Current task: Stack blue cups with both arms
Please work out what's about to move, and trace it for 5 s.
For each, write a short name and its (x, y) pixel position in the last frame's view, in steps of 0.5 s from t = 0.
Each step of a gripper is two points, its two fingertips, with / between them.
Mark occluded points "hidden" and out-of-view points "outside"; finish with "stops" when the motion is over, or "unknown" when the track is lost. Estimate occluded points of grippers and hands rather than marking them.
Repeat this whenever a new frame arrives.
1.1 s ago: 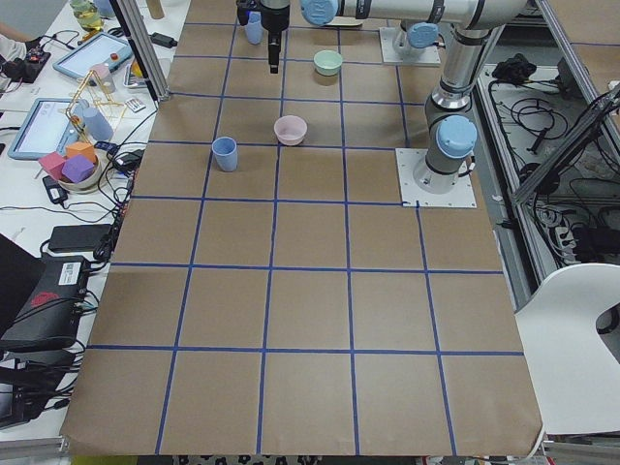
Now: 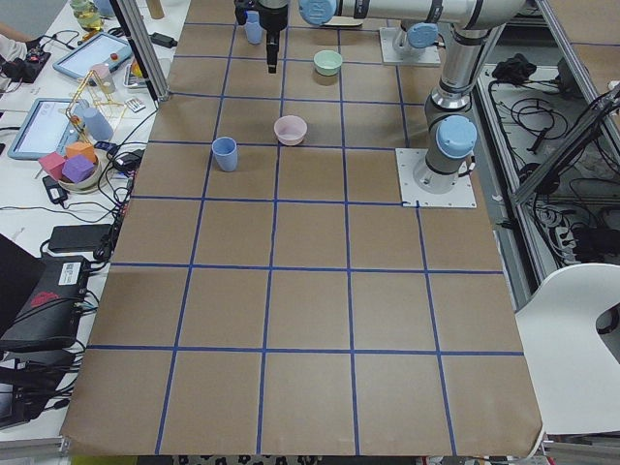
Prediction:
blue cup: (225, 154) (225, 154) (224, 154) (222, 155) (221, 155) (228, 105) (243, 86) (254, 81) (258, 85) stops
right gripper: (272, 74)/(272, 68) (241, 102)/(241, 94) (231, 118)/(231, 112) (226, 133)/(226, 128) (220, 148)/(220, 144) (227, 98)/(227, 94) (242, 79)/(242, 76) (252, 75)/(252, 70) (258, 77)/(258, 71) (268, 69)/(268, 63) (278, 60)/(278, 54)

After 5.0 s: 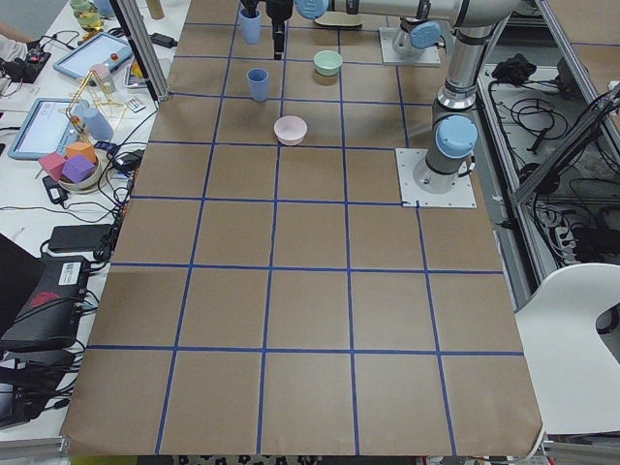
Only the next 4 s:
blue cup: (250, 26) (258, 48) (259, 56) (258, 61) (258, 67) (258, 74) stops
left gripper: (249, 17)/(252, 15) (257, 39)/(260, 37) (258, 46)/(261, 44) (257, 51)/(260, 48) (255, 50)/(261, 44) (252, 46)/(263, 35) outside outside outside

